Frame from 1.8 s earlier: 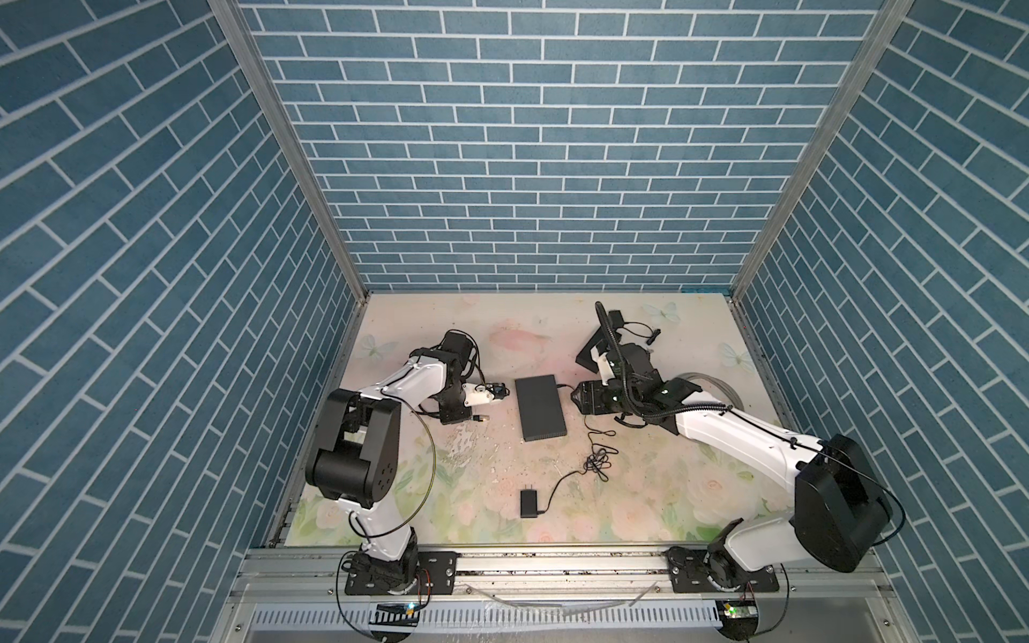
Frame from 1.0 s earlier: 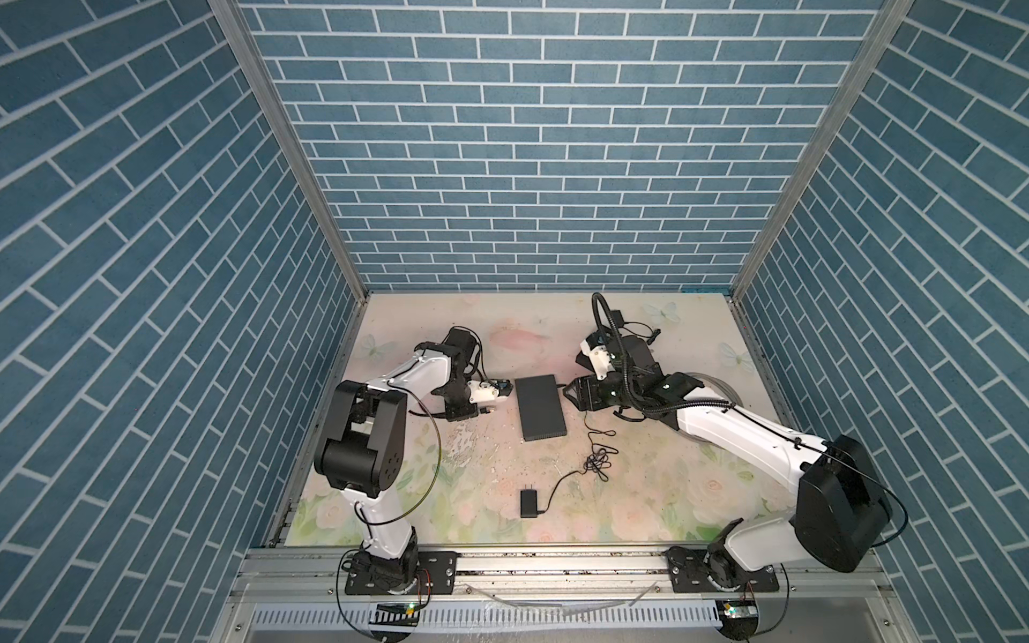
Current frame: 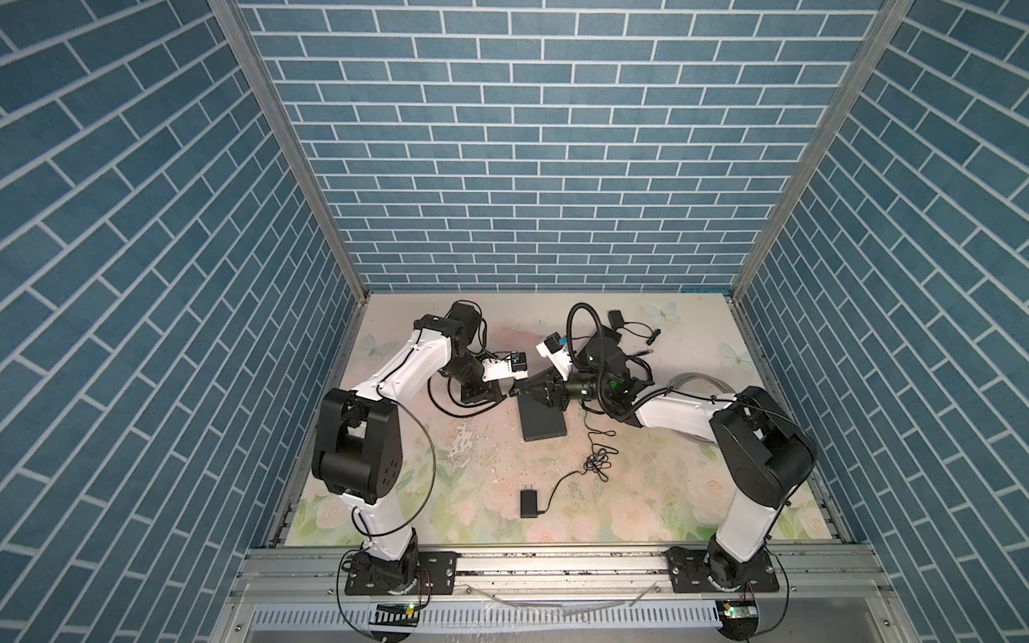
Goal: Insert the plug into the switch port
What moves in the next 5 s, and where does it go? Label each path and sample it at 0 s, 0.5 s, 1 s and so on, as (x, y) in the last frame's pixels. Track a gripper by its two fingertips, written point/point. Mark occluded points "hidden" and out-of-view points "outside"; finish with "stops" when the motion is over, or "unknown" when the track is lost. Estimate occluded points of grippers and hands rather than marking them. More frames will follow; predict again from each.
robot's left gripper: (500, 399)/(500, 400) (500, 398)/(500, 399) (498, 399)/(498, 400) (496, 381)/(499, 396) (503, 379)/(508, 396) (508, 378)/(512, 392) (510, 374)/(513, 384) (511, 378)/(513, 383) (502, 397)/(502, 401) (491, 428)/(491, 432) (500, 425)/(501, 429)
robot's right gripper: (520, 390)/(525, 383) (516, 397)/(518, 393) (513, 394)/(514, 392) (514, 394)/(515, 393) (516, 383)/(517, 383) (518, 379)/(519, 380) (521, 376)/(522, 377) (521, 376)/(523, 377) (549, 371)/(555, 376) (562, 386)/(576, 391) (555, 396)/(571, 400)

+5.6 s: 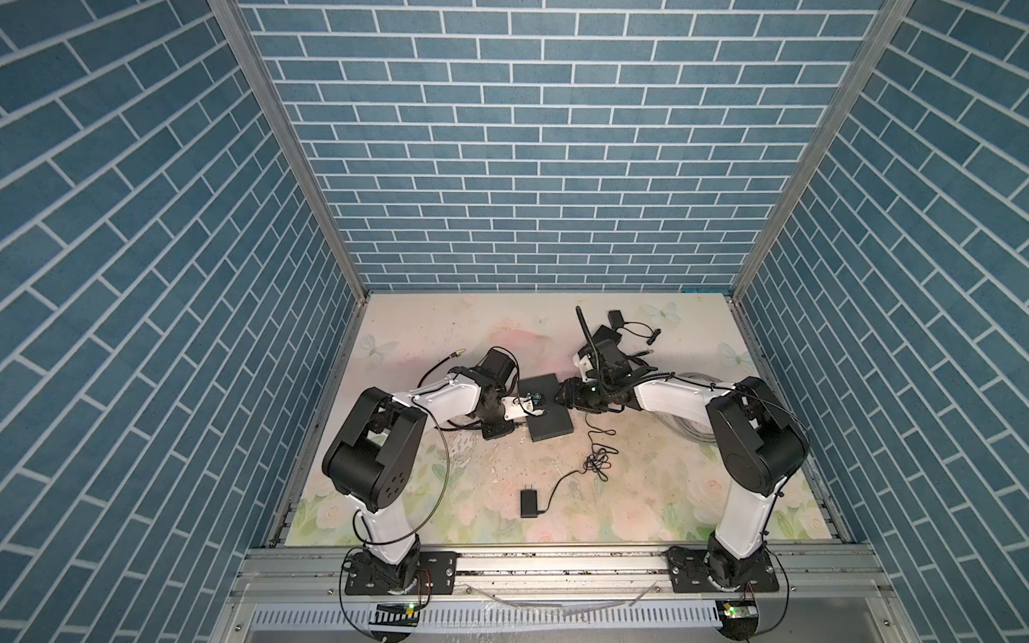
robot's right gripper: (555, 400)/(572, 403) (553, 399)/(569, 403) (552, 399)/(568, 403) (552, 400)/(568, 402) (552, 388)/(568, 387) (553, 391)/(568, 389) (552, 392)/(567, 389) (536, 402)/(546, 396) (528, 409)/(535, 403) (524, 399)/(528, 395) (522, 402)/(526, 397)

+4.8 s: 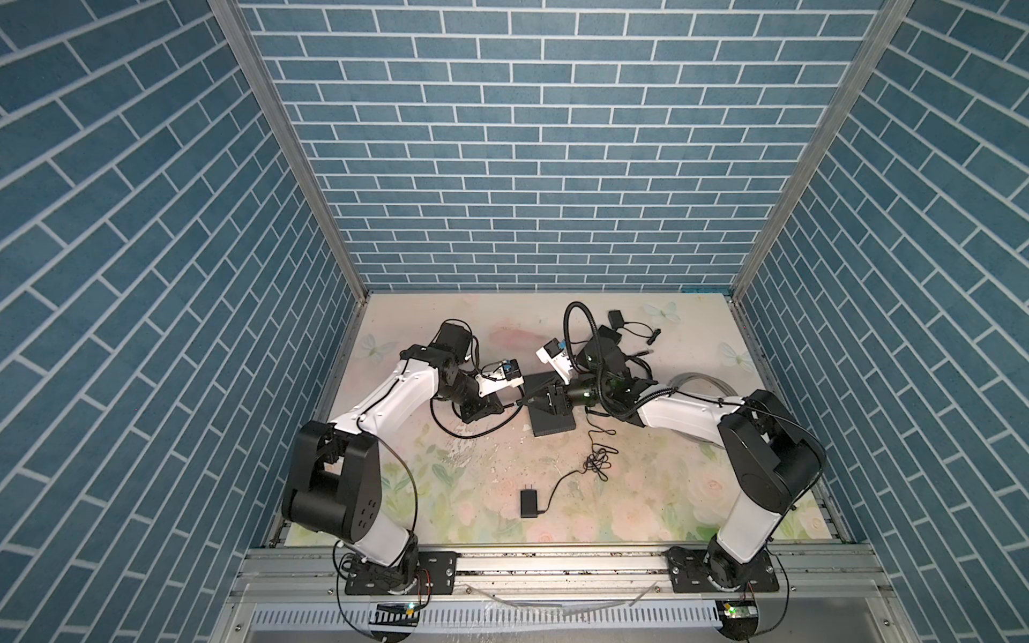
robot's left gripper: (501, 410)/(502, 411) (502, 410)/(502, 411) (500, 404)/(502, 412) (451, 325)/(483, 350) (488, 355)/(508, 381) (511, 369)/(519, 389) (523, 372)/(526, 384) (524, 377)/(525, 385) (524, 380)/(525, 384) (512, 398)/(512, 402) (504, 419)/(505, 423)
robot's right gripper: (522, 401)/(527, 396) (521, 404)/(525, 400) (522, 404)/(523, 402) (523, 395)/(525, 395) (534, 377)/(536, 378) (532, 375)/(533, 376) (532, 376)/(533, 377) (531, 376)/(533, 377) (531, 377)/(532, 379) (554, 372)/(562, 378) (571, 386)/(585, 388)

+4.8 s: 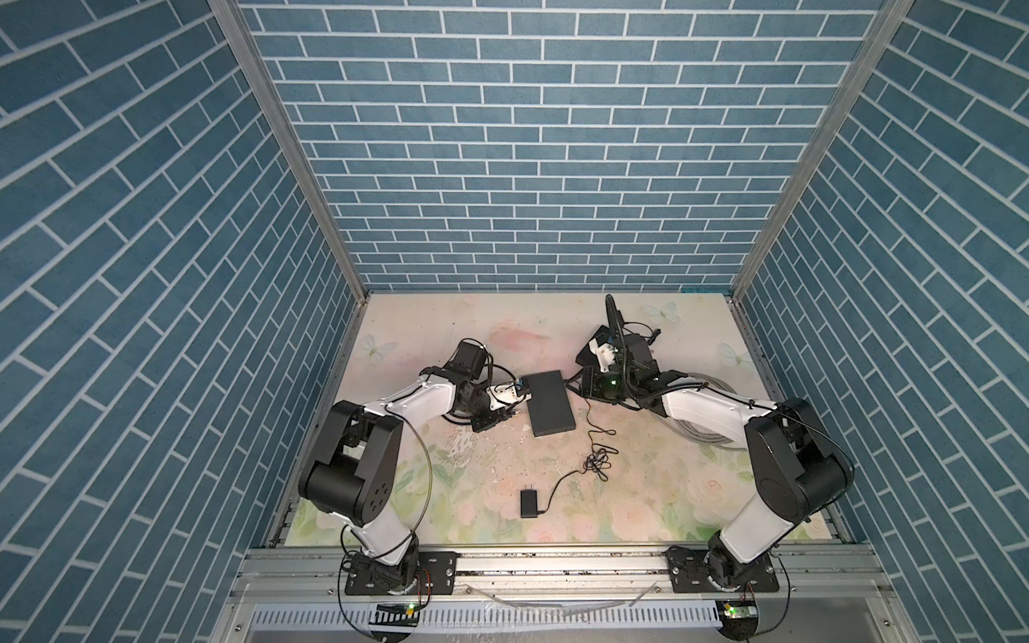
black ethernet cable with plug: (476, 397) (466, 397) (465, 397) (467, 402) (474, 410) (478, 414) (478, 416) (476, 416) (474, 418) stops
robot's left gripper: (505, 415)/(505, 419) (508, 419)/(509, 423) (512, 413)/(513, 416) (520, 414)/(522, 418) (526, 421)/(528, 424) (532, 423)/(535, 426) (534, 425)/(537, 428) (534, 428)/(536, 431) (529, 427)/(532, 429) stops
robot's right gripper: (568, 383)/(580, 387) (573, 388)/(588, 391) (565, 394)/(580, 397) (557, 393)/(570, 395) (568, 394)/(581, 395) (574, 399)/(586, 398) (570, 401)/(579, 399) (566, 401)/(574, 399) (561, 403)/(569, 400) (557, 399)/(563, 396) (555, 398)/(561, 394)

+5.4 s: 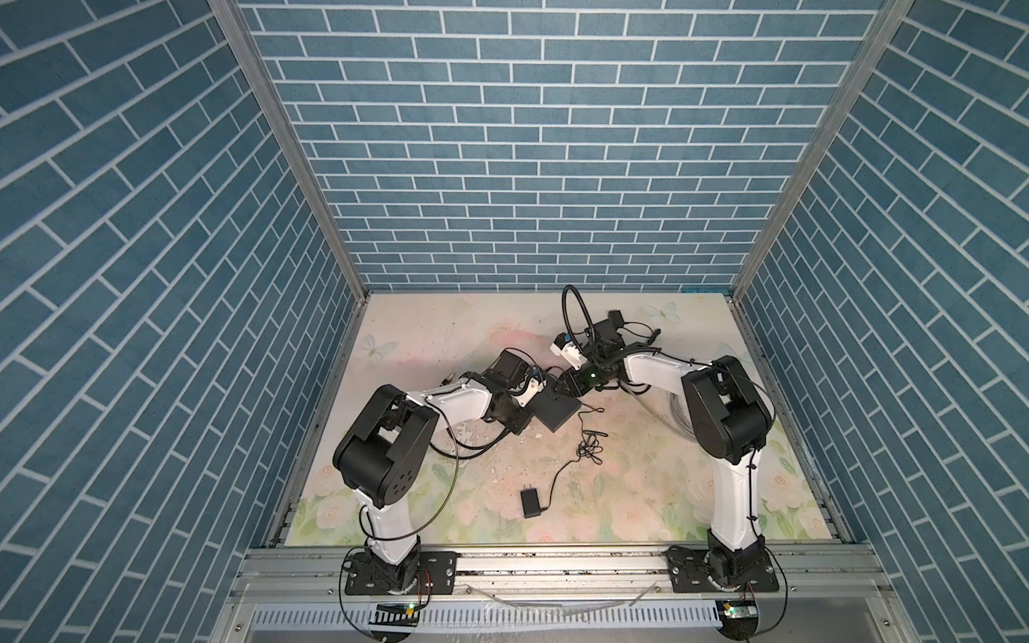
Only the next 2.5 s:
black network switch: (547, 400) (523, 394) (506, 389) stops
black ethernet cable with plug: (465, 421) (441, 408) (436, 360) stops
robot's left gripper: (524, 417)/(527, 420) (495, 401)/(501, 405) (479, 348)/(508, 364) (410, 354)/(449, 355) (406, 387)/(444, 388) (406, 378)/(445, 380)
robot's right gripper: (550, 395)/(556, 390) (530, 391)/(538, 388) (532, 398)/(541, 397) (633, 373)/(669, 372) (689, 390)/(727, 397) (689, 378)/(727, 385)

